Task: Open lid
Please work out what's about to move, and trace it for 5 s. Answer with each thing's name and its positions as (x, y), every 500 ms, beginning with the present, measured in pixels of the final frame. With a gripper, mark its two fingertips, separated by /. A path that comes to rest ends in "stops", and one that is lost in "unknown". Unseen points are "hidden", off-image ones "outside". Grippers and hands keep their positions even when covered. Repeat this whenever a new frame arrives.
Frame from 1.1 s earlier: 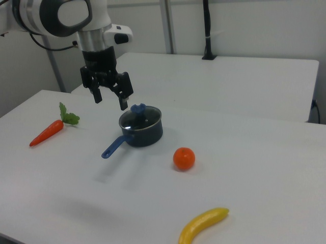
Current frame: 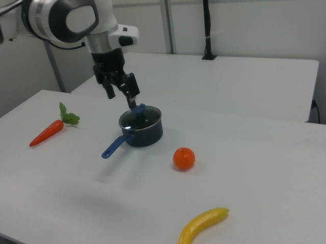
glass lid with blue knob: (140, 117) (140, 117) (140, 117) (140, 117) (140, 117) (140, 117) (140, 117) (140, 116) (140, 113) (140, 109) (143, 125)
gripper: (132, 106)/(114, 98) (141, 104)/(135, 89) (135, 107)/(135, 93) (143, 111)/(143, 97) (139, 113)/(139, 100) (138, 113)/(138, 100) (138, 114)/(138, 102) (140, 116)/(139, 105) (140, 115)/(140, 106) (140, 107)/(140, 98) (128, 98)/(124, 89)

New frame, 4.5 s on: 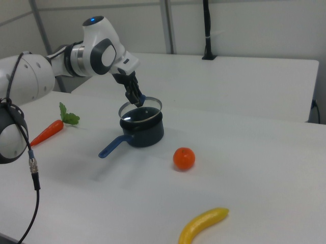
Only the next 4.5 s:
glass lid with blue knob: (140, 109) (143, 126) (146, 144) (149, 161) (159, 173) (162, 179) (166, 186) (168, 190) stops
gripper: (140, 106)/(139, 97) (127, 98)/(123, 88) (137, 119)/(126, 112) (155, 152)/(141, 146) (164, 166)/(150, 160) (167, 175)/(153, 169) (171, 178)/(157, 172) (176, 189)/(160, 183) (179, 180)/(157, 172) (160, 149)/(139, 140)

